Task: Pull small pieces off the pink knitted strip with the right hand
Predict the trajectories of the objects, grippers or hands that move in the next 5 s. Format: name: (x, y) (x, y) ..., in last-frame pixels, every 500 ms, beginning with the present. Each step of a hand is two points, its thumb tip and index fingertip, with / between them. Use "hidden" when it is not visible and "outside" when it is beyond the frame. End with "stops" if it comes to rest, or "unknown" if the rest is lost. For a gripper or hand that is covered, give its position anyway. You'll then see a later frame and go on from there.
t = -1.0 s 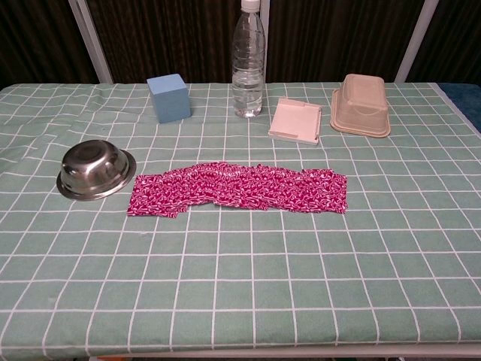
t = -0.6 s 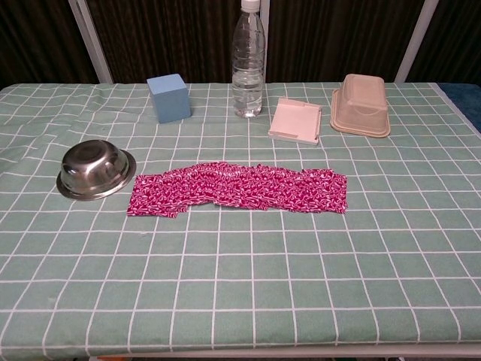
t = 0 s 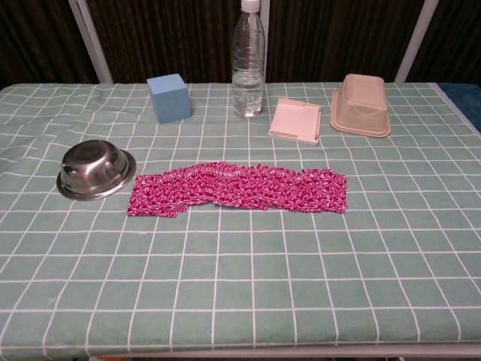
pink patterned card: (329, 193) (329, 193) (329, 193) (329, 193) (329, 193) (338, 192) (376, 189) (401, 192) (411, 193) stops
pink patterned card: (325, 190) (325, 190) (325, 190) (325, 190) (325, 190) (325, 190) (325, 190) (325, 190) (325, 190) (325, 190) (343, 196)
right robot hand: outside outside (434, 166)/(377, 145) (389, 189)/(345, 173) (367, 194)/(328, 181) (375, 199)/(336, 187) (419, 197)/(380, 186) (440, 191)/(397, 181) (414, 184)/(371, 172) (361, 188)/(325, 177) (372, 202)/(332, 187)

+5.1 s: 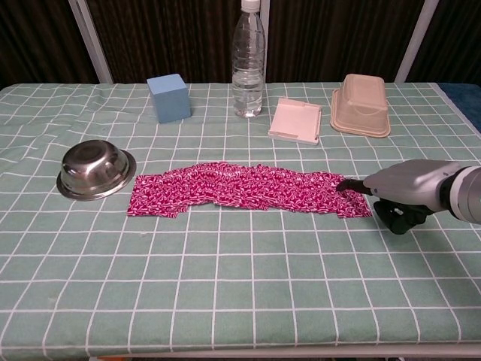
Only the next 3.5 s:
pink patterned card: (348, 197) (380, 219) (382, 220) (382, 220) (391, 229) (422, 248) (440, 253) (440, 253)
right robot hand: (377, 205)/(337, 189) (422, 229)/(373, 213) (454, 242)/(397, 223) (428, 226)/(379, 210) (442, 241)/(388, 221) (475, 254)/(418, 235) (479, 244)/(436, 224) outside

